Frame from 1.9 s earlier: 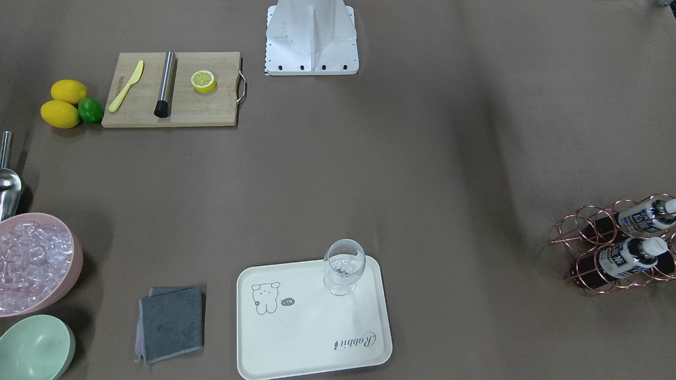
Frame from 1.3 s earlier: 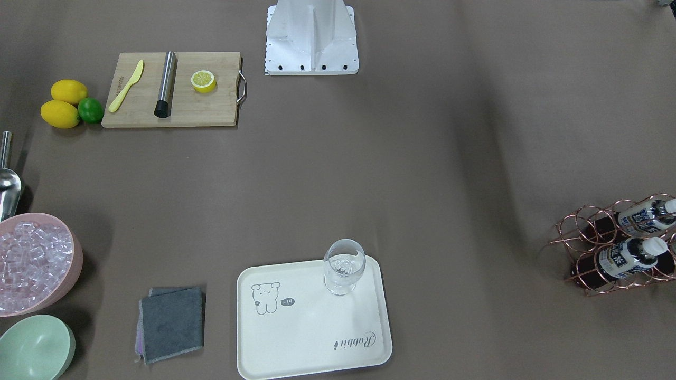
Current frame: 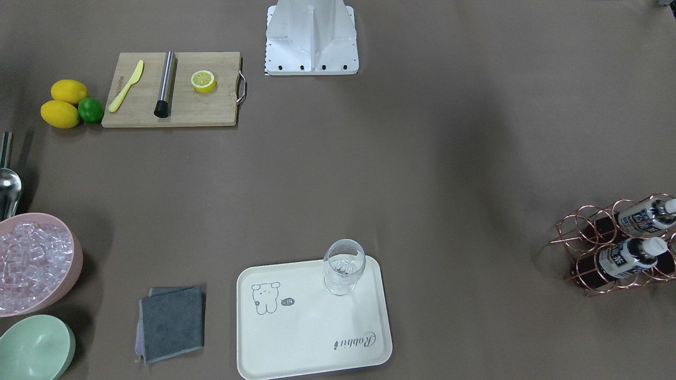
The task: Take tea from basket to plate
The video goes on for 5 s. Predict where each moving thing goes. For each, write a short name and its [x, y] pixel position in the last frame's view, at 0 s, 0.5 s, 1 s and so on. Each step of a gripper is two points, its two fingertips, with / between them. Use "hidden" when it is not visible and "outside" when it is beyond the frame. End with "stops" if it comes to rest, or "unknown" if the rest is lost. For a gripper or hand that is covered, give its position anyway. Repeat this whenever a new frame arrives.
copper wire basket: [623, 245] [623, 245] [623, 245] [623, 245] [623, 245] [623, 245] [623, 245] [623, 244] [623, 243] [622, 235] [621, 227]
tea bottle with white cap: [632, 221] [632, 221] [632, 221] [632, 221] [632, 221] [632, 221] [632, 221] [632, 220] [632, 220] [631, 213] [630, 206]
tea bottle with white cap: [672, 260] [672, 260] [672, 260] [672, 260] [672, 260] [672, 260] [672, 260] [672, 259] [672, 258] [672, 246] [672, 234]

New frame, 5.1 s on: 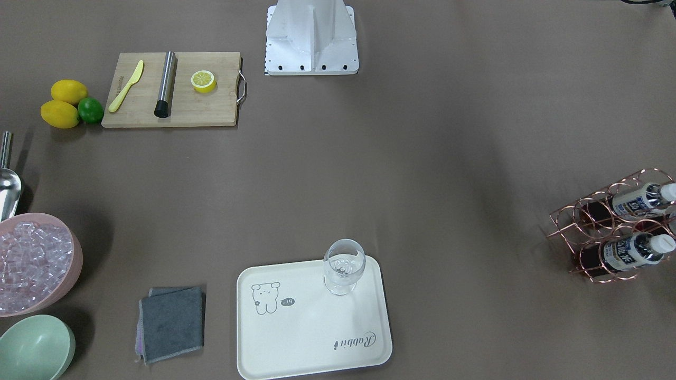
copper wire basket: [621, 225] [603, 215] [585, 204] [560, 198] [518, 199] [476, 200] [427, 190] [385, 175] [364, 151] [342, 154] [320, 159]
tea bottle with white cap: [624, 253] [601, 245] [577, 237] [546, 230] [495, 228] [445, 226] [399, 215] [359, 200] [335, 180] [311, 180] [287, 181]
tea bottle with white cap: [630, 205] [612, 194] [595, 183] [570, 175] [526, 174] [482, 173] [431, 164] [387, 151] [365, 129] [343, 132] [320, 136]
tea bottle with white cap: [672, 231] [659, 223] [647, 215] [625, 210] [583, 211] [541, 213] [488, 199] [442, 181] [417, 160] [394, 162] [370, 166]
robot's left gripper: outside outside outside [643, 168]/[635, 156] [575, 155]/[567, 143] [518, 135]/[510, 124] [469, 120]/[461, 110] [419, 113]/[412, 103] [377, 114]/[371, 104] [343, 105]/[338, 95] [334, 97]/[328, 87]

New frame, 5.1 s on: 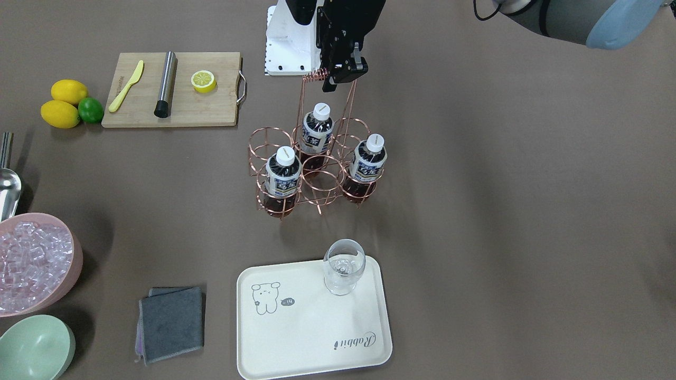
copper wire basket: [315, 160] [308, 163] [299, 144] [296, 134] stops
tea bottle with white cap: [281, 182] [275, 183] [265, 162] [261, 150] [262, 146] stops
tea bottle with white cap: [315, 137] [309, 139] [300, 121] [296, 111] stops
tea bottle with white cap: [364, 167] [359, 170] [347, 152] [341, 142] stops
robot's left gripper: [330, 94]/[325, 85] [317, 80]/[313, 71] [305, 71]/[302, 61] stops
robot's right gripper: outside [22, 108]/outside [67, 106]/[11, 108] [94, 107]/[40, 109] [129, 119]/[77, 122] [185, 132]/[137, 130] [234, 142]/[185, 133] [261, 147]/[214, 136] [268, 145]/[222, 134] [276, 136]/[231, 124] [283, 129]/[240, 117]

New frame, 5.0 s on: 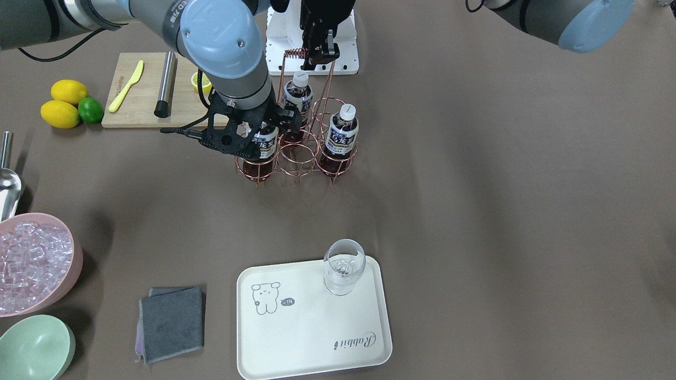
robot's left gripper: [306, 71]/[303, 61] [306, 71]/[303, 61] [306, 71]/[303, 61] [307, 71]/[304, 61] [307, 71]/[304, 62] [307, 71]/[304, 62] [308, 72]/[305, 62] [308, 71]/[305, 62] [308, 71]/[305, 62] [309, 72]/[306, 62] [323, 68]/[319, 58]
robot's right gripper: [283, 129]/[240, 117] [281, 127]/[242, 116] [284, 121]/[250, 110] [281, 120]/[249, 110] [276, 119]/[247, 109] [274, 118]/[249, 109] [273, 118]/[251, 111] [271, 117]/[255, 112] [273, 115]/[257, 110] [278, 111]/[262, 105] [281, 106]/[265, 100]

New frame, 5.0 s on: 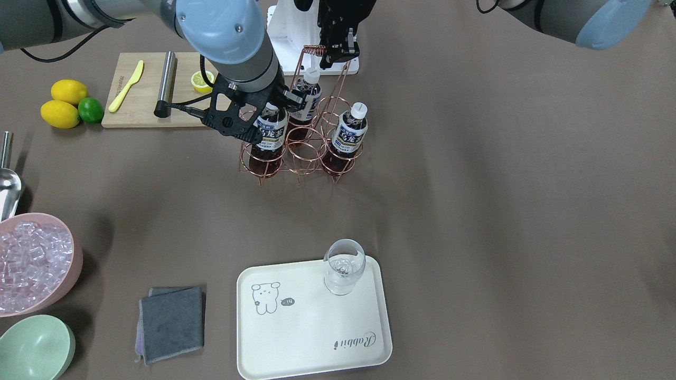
copper wire basket: [302, 130] [302, 130] [303, 130] [303, 130] [303, 131] [302, 132] [304, 132] [307, 131] [326, 127] [371, 140] [428, 161]
tea bottle with white cap: [268, 138] [267, 137] [266, 135] [265, 134] [270, 128] [274, 122] [260, 126] [235, 138] [210, 156] [203, 199] [205, 253]
tea bottle with white cap: [303, 105] [304, 105] [305, 105] [305, 105] [306, 105] [307, 106] [308, 107] [309, 108] [329, 104] [375, 115] [433, 134]
tea bottle with white cap: [345, 138] [346, 138] [347, 138] [348, 138] [349, 138] [350, 138] [352, 138] [355, 137] [374, 132] [422, 147] [480, 172]
robot's left gripper: [322, 68]/[319, 58] [327, 67]/[324, 57] [330, 68]/[326, 58] [330, 68]/[327, 58] [331, 67]/[327, 58] [334, 65]/[330, 54] [335, 64]/[331, 54] [338, 65]/[334, 55] [349, 68]/[344, 58] [399, 88]/[395, 77] [488, 111]/[483, 100]
robot's right gripper: [281, 106]/[265, 100] [273, 109]/[257, 102] [270, 110]/[254, 103] [276, 102]/[260, 95] [279, 95]/[262, 87] [285, 83]/[267, 75] [274, 78]/[256, 69] [233, 97]/[215, 87] [191, 129]/[171, 125] [173, 188]/[151, 188] [180, 251]/[159, 253]

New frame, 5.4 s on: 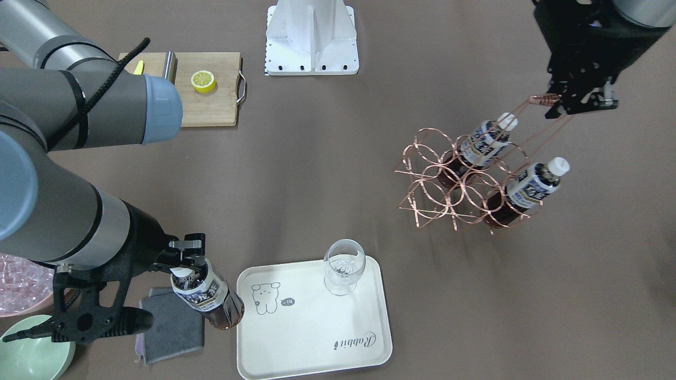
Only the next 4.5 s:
copper wire basket: [471, 178] [537, 200] [602, 222] [616, 238] [620, 253] [623, 265] stops
tea bottle with white cap: [206, 294] [230, 302] [255, 310] [260, 314] [262, 316] [264, 318] [267, 313] [265, 311] stops
tea bottle with white cap: [477, 149] [545, 170] [613, 191] [628, 208] [633, 225] [636, 239] [633, 241] stops
tea bottle with white cap: [526, 192] [592, 211] [657, 230] [670, 250] [672, 269] [674, 285] stops
robot's left gripper: [575, 119]/[570, 108] [673, 141]/[666, 128] outside outside outside outside outside outside outside outside
robot's right gripper: [207, 265]/[185, 268] [226, 281]/[204, 285] [245, 286]/[225, 292] [258, 280]/[238, 286] [261, 281]/[241, 287] [266, 282]/[235, 291] [275, 278]/[222, 295] [243, 292]/[182, 308] [108, 289]/[36, 306] [8, 205]/outside

